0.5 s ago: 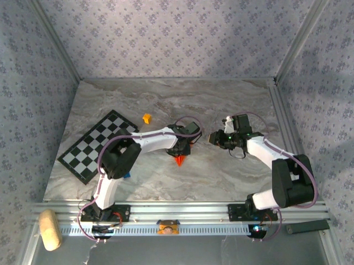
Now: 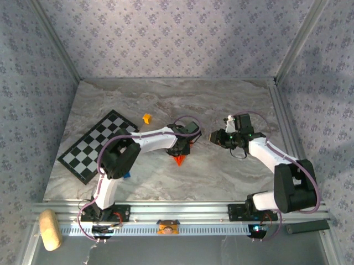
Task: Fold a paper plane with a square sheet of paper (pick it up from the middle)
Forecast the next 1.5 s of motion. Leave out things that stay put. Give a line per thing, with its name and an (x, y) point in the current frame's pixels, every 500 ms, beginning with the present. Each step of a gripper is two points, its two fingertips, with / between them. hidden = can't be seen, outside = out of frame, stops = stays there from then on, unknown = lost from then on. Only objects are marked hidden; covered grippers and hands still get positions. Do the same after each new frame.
robot's left gripper: (175, 152)/(182, 151) (174, 148)/(182, 148) (144, 129)/(161, 128) (95, 134)/(115, 130)
robot's right gripper: (210, 139)/(213, 140) (211, 139)/(214, 140) (232, 119)/(251, 123) (239, 132)/(258, 134)

